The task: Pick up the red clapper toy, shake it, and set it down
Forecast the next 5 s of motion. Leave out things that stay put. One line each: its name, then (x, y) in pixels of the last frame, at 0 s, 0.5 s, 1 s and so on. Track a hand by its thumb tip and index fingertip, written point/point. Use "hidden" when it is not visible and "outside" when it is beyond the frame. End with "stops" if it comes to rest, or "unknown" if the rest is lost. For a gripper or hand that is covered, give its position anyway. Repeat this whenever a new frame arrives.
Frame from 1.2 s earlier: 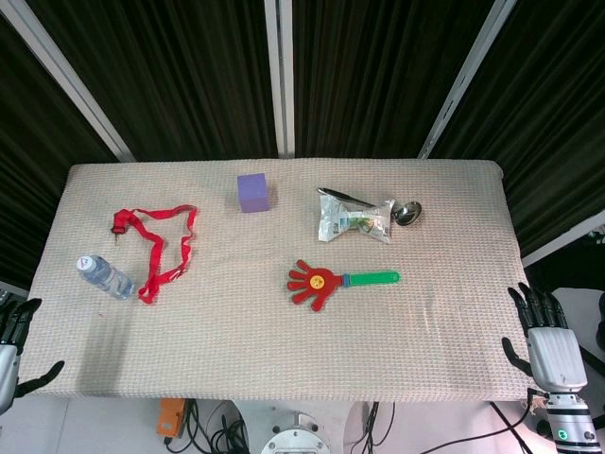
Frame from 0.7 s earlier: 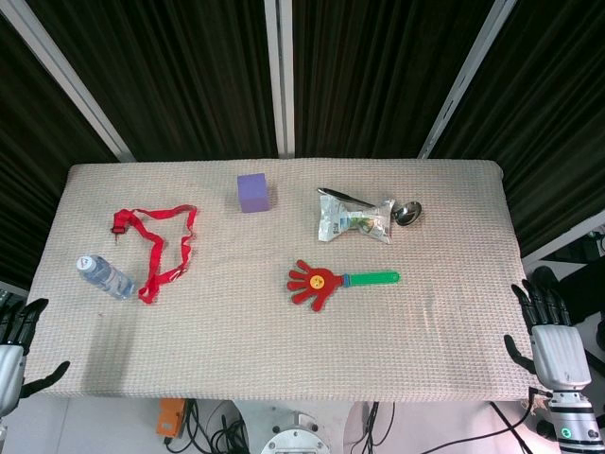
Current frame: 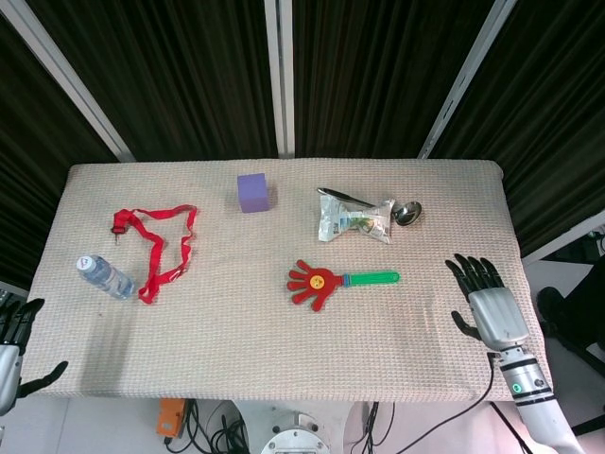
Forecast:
red hand-shaped clapper toy with green handle: (338, 283) (338, 283) (338, 283) (338, 283) (338, 283) (339, 282) (339, 280) (337, 275) (335, 264) (339, 250) (346, 248)
right robot hand: (454, 313)/(446, 262) (393, 300)/(374, 252) (360, 297)/(342, 252) (342, 295)/(328, 257) (340, 290)/(331, 263) (340, 288)/(334, 269) (340, 283)/(336, 268) (337, 279)/(335, 265) (336, 272)/(336, 257) (344, 264)/(345, 242) (351, 263)/(350, 237)

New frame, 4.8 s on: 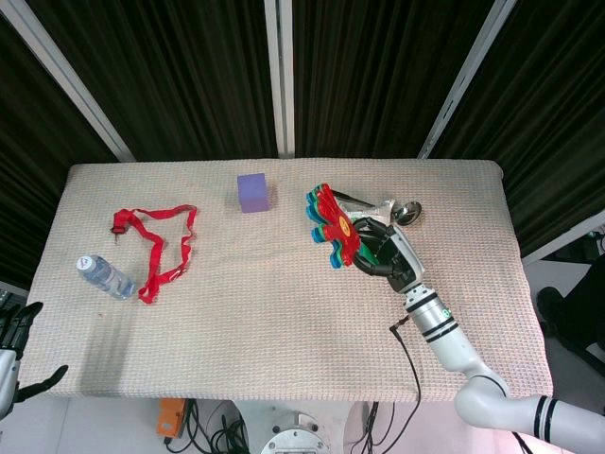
red hand-shaped clapper toy with green handle: (348, 238) (343, 263) (367, 262) (358, 228) (376, 210) (361, 244) (360, 242) (388, 202) (371, 234) (329, 274) (312, 285)
left robot hand: (66, 367)/(42, 304) (68, 367)/(43, 305) (65, 366)/(39, 304) (65, 365)/(38, 303) (66, 365)/(39, 303) (67, 365)/(39, 303) (66, 365)/(38, 303) (65, 364)/(40, 302) (54, 365)/(33, 303) (54, 370)/(37, 307) (53, 372)/(34, 310)
right robot hand: (355, 259)/(354, 228) (345, 269)/(342, 252) (366, 266)/(362, 250) (362, 245)/(364, 226) (373, 241)/(377, 220) (363, 249)/(361, 232) (362, 248)/(360, 231) (389, 235)/(392, 207) (378, 255)/(380, 224) (329, 279)/(326, 264) (313, 290)/(311, 260)

